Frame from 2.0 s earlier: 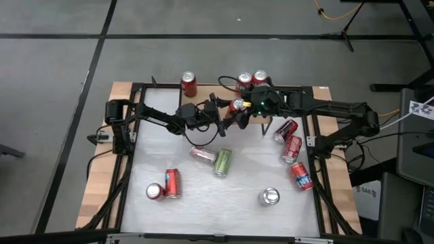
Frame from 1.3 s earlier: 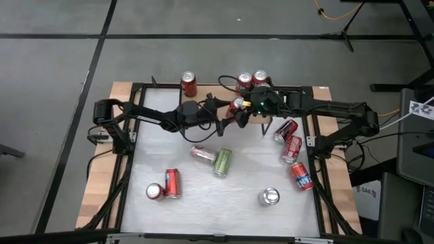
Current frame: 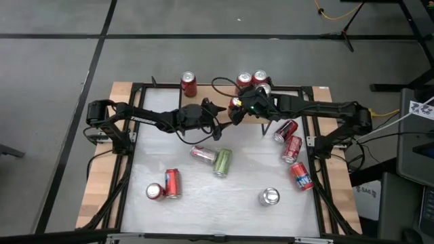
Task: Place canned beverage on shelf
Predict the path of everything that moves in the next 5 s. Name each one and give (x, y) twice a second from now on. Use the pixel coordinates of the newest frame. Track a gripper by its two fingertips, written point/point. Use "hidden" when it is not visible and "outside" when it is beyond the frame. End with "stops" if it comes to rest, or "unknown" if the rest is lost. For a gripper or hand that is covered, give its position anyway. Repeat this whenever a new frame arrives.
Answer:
robot's left gripper: (227, 109)/(232, 122) (227, 109)/(233, 121) (227, 109)/(233, 121) (227, 109)/(233, 121) (226, 106)/(232, 119) (223, 103)/(230, 112) (225, 98)/(231, 106) (224, 97)/(230, 105) (224, 113)/(229, 122) (228, 117)/(233, 123) (232, 114)/(233, 115)
robot's right gripper: (230, 107)/(241, 98) (230, 108)/(241, 98) (229, 108)/(241, 97) (229, 107)/(242, 96) (232, 103)/(245, 92) stops

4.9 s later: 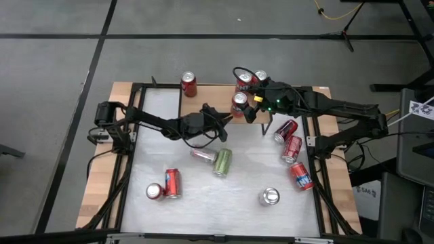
red soda can: (239, 105) (240, 104) (245, 98) stops
robot's left gripper: (231, 114)/(233, 117) (234, 110)/(234, 110) (240, 102)/(240, 102) (240, 104)/(240, 104) (241, 111)/(241, 111) (216, 131)/(216, 131) (181, 140)/(181, 140) (180, 144)/(180, 145) (180, 137)/(181, 145) (180, 135)/(181, 146) (176, 157)/(176, 165)
robot's right gripper: (236, 104)/(247, 92) (236, 104)/(247, 92) (236, 104)/(247, 92) (236, 104)/(247, 92) (237, 105)/(248, 93) (238, 121)/(247, 107) (239, 149)/(242, 132) (238, 162)/(240, 143) (238, 162)/(239, 144) (237, 163)/(239, 144) (235, 164)/(236, 146)

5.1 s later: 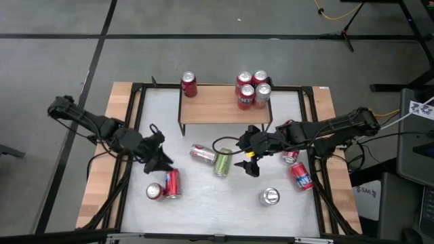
robot's left gripper: (174, 164)/(174, 170) (141, 191)/(150, 192) (141, 195)/(151, 195) (145, 199)/(155, 200) (141, 198)/(151, 203) (144, 198)/(153, 205) (143, 198)/(152, 206) (147, 193)/(159, 203) (146, 190)/(159, 201) (150, 185)/(163, 195) (155, 183)/(167, 193)

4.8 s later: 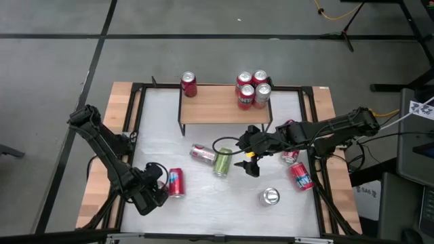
red soda can: (160, 189) (161, 190) (161, 190) (160, 188) (161, 180) (171, 164) (187, 138) (204, 111) (205, 106) (205, 105) (206, 103)
red soda can with blue label: (176, 183) (177, 183) (176, 183) (176, 183) (176, 183) (172, 183) (167, 184) (161, 186) (154, 187) (143, 188) (133, 190)
robot's left gripper: (151, 183)/(164, 193) (156, 183)/(167, 194) (155, 184)/(165, 196) (155, 186)/(163, 195) (149, 181)/(157, 190) (168, 162)/(174, 172) (199, 132)/(202, 144) (203, 103)/(206, 114) (199, 100)/(202, 112) (201, 97)/(205, 110) (204, 94)/(208, 107)

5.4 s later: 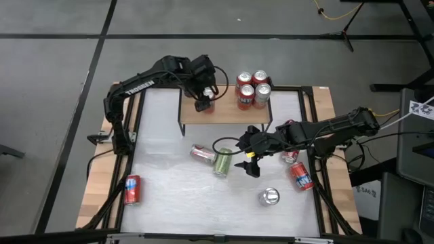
red soda can: (207, 101) (207, 101) (207, 101) (208, 101) (212, 99) (222, 93) (228, 90) stops
robot's left gripper: (204, 87)/(208, 100) (195, 85)/(201, 98) (190, 107)/(192, 112) (196, 109)/(196, 109) (204, 101)/(204, 101) (217, 100)/(217, 100) (221, 96)/(221, 96) (224, 104)/(224, 104) (233, 106)/(233, 106) (231, 99)/(231, 99) (229, 94)/(229, 94)

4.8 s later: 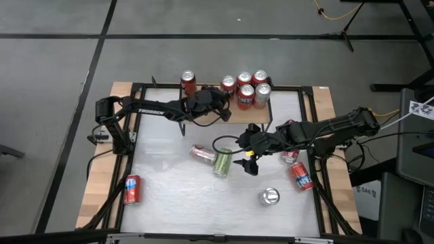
robot's left gripper: (230, 96)/(230, 96) (229, 93)/(229, 93) (231, 96)/(231, 96) (221, 120)/(221, 120) (203, 132)/(203, 132) (198, 134)/(198, 134) (199, 134)/(199, 134) (198, 133)/(199, 135) (198, 132)/(199, 140) (195, 139)/(196, 150) (171, 156)/(178, 163)

